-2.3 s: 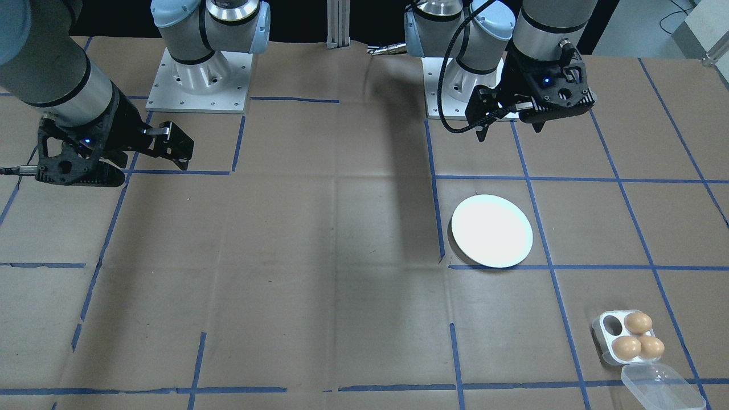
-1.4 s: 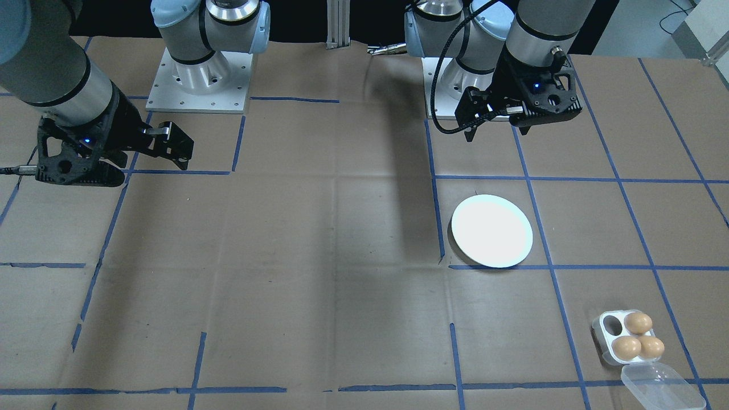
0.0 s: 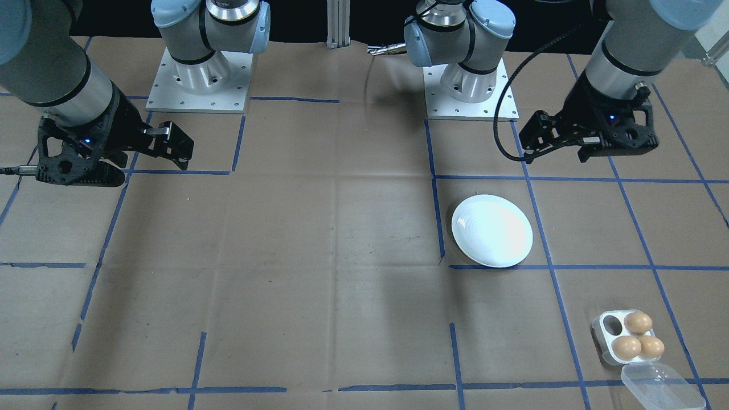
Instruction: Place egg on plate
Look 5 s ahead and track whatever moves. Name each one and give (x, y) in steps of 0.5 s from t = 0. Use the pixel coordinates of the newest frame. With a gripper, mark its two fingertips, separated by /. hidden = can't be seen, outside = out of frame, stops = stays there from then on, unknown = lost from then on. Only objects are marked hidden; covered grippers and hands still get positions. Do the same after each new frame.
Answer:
brown egg: (638, 322) (638, 322) (638, 322) (638, 322) (638, 323) (638, 325) (638, 325) (638, 325) (624, 311) (593, 280) (563, 250)
robot's left gripper: (579, 157)/(528, 159) (645, 219)/(595, 218) (679, 297)/(630, 295) (675, 331)/(632, 327) (667, 326)/(631, 322) (659, 323)/(624, 320) (649, 322)/(626, 320) (643, 322)/(630, 321) (643, 321)/(638, 320) (645, 310)/(641, 309) (598, 257)/(594, 256)

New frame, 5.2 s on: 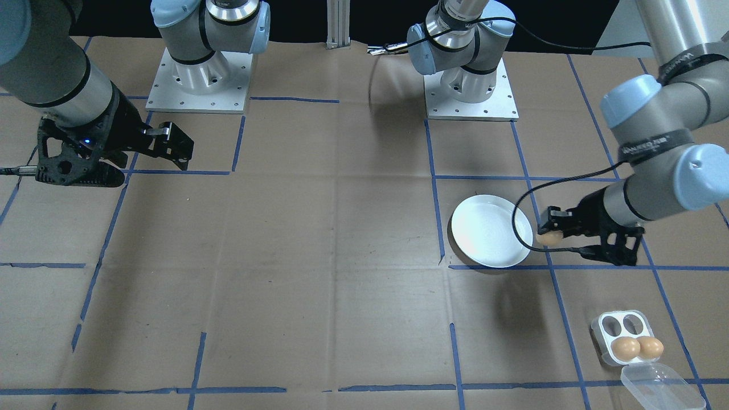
brown egg: (550, 237) (521, 237) (492, 238) (466, 238) stops
robot's left gripper: (556, 236)/(552, 235) (521, 219)/(487, 212) (527, 226)/(492, 217) (594, 264)/(554, 243) (647, 318)/(610, 281) (673, 357)/(643, 315) (675, 371)/(646, 329) (668, 369)/(641, 330) (657, 362)/(637, 330) (644, 346)/(643, 344) (650, 346)/(650, 346)

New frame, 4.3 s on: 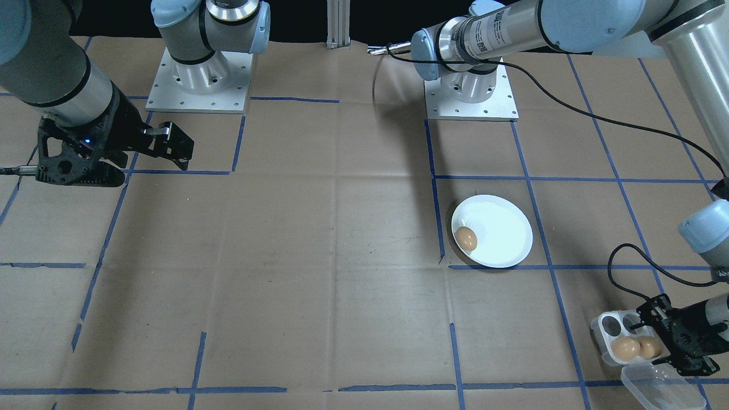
brown egg: (648, 346) (649, 339) (649, 332) (612, 307) (557, 272) (507, 241) (507, 249) (506, 252) stops
robot's left gripper: (646, 350)/(640, 341) (647, 345)/(647, 345) (657, 343)/(657, 343) (609, 294)/(609, 294) (535, 249)/(522, 233) (525, 246)/(498, 215) (548, 259)/(516, 229) (612, 312)/(574, 276) (655, 355)/(615, 319) (652, 365)/(614, 331) (642, 360)/(609, 329)

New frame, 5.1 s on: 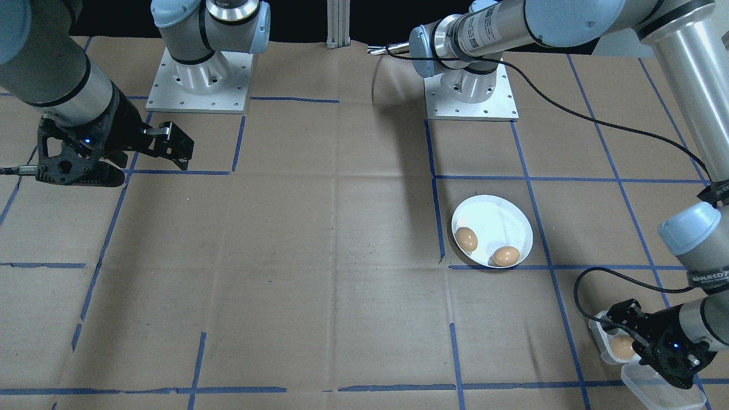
brown egg: (623, 346) (619, 343) (614, 323) (608, 299) (603, 275) (564, 255) (523, 235) (500, 225) (509, 233) (518, 241) (518, 241)
robot's left gripper: (641, 359)/(608, 329) (629, 354)/(609, 335) (620, 345)/(620, 345) (631, 340)/(631, 340) (606, 282)/(606, 282) (537, 215)/(537, 215) (523, 218)/(500, 197) (529, 225)/(499, 198) (549, 220)/(511, 198) (533, 187)/(484, 175) (518, 142)/(465, 139)

